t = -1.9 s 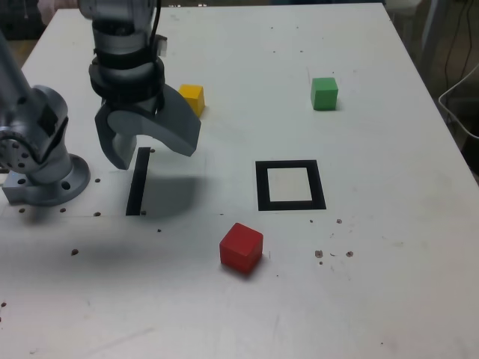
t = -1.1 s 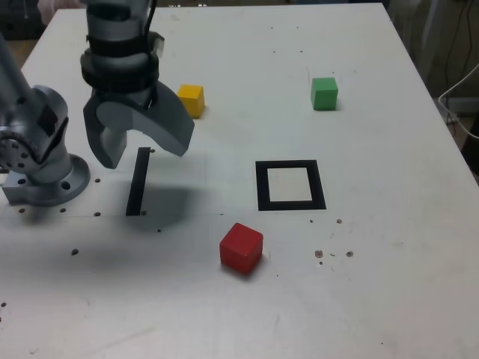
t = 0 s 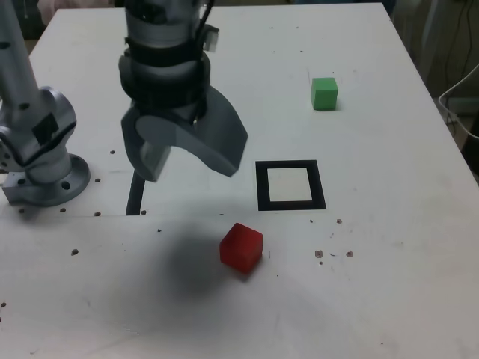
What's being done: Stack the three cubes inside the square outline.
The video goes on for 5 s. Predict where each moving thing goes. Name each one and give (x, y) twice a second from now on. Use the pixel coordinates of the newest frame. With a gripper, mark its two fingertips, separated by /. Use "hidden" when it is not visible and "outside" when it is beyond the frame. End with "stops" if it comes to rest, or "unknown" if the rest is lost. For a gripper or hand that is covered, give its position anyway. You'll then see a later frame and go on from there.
red cube: (241, 248) (241, 248) (241, 248) (241, 248) (232, 245) (222, 242) (228, 239) (252, 192) (285, 150) (290, 160) (284, 171)
gripper: (237, 184)/(162, 167) (263, 239)/(188, 215) (258, 269)/(192, 243) (257, 275)/(199, 249) (249, 260)/(211, 243) (230, 256)/(207, 246) (231, 253)/(215, 247) (255, 206)/(239, 201) (289, 160)/(275, 158) (293, 169)/(279, 167) (288, 181)/(273, 179)

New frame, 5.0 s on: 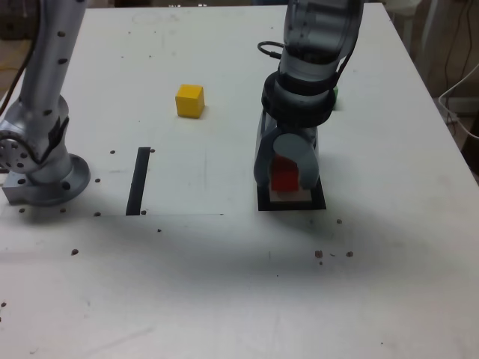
gripper: (288, 181)/(273, 179) (319, 189)/(273, 180) (334, 194)/(270, 180) (333, 175)/(266, 162) (321, 150)/(253, 136) (288, 114)/(223, 104) (242, 101)/(183, 90) (227, 96)/(171, 86) (217, 102)/(165, 90) (220, 108)/(174, 98) (207, 108)/(177, 101)

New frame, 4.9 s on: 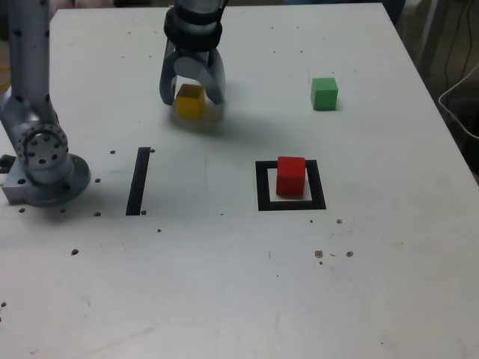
yellow cube: (190, 101) (189, 101) (193, 98) (210, 88) (235, 97) (256, 110) (271, 127) (287, 144) (292, 148) (289, 152) (297, 155)
gripper: (209, 108)/(176, 101) (201, 109)/(178, 103) (197, 106)/(182, 102) (218, 94)/(202, 89) (246, 105)/(229, 99) (264, 114)/(247, 110) (277, 132)/(260, 129) (290, 149)/(273, 146) (296, 153)/(279, 150) (304, 160)/(274, 154) (343, 157)/(278, 148)

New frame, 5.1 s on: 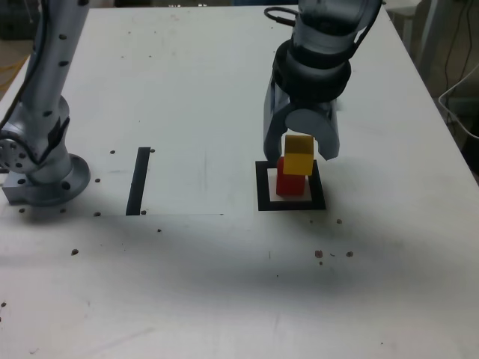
green cube: hidden hidden (324, 94) (324, 94) (324, 94) (324, 94) (324, 94) (325, 94) (322, 92) (311, 86) (300, 83)
gripper: (343, 157)/(277, 148) (338, 152)/(272, 143) (342, 121)/(274, 117) (340, 93)/(279, 86) (347, 80)/(293, 75) (347, 96)/(298, 89) (349, 99)/(305, 94) (327, 97)/(307, 95) (328, 94)/(318, 94) (316, 92)/(312, 92) (302, 74)/(297, 74)

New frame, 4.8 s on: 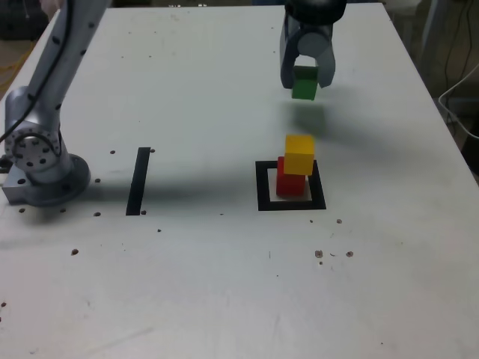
green cube: (305, 82) (293, 85) (282, 88) (277, 105) (284, 116) (290, 120) (291, 125) (292, 130) stops
gripper: (303, 82)/(298, 82) (297, 68)/(292, 67) (281, 87)/(275, 87) (277, 104)/(270, 103) (284, 117)/(276, 116) (295, 120)/(284, 119) (304, 128)/(288, 127) (331, 136)/(281, 129) (347, 140)/(279, 130) (345, 140)/(275, 130) (329, 119)/(257, 111)

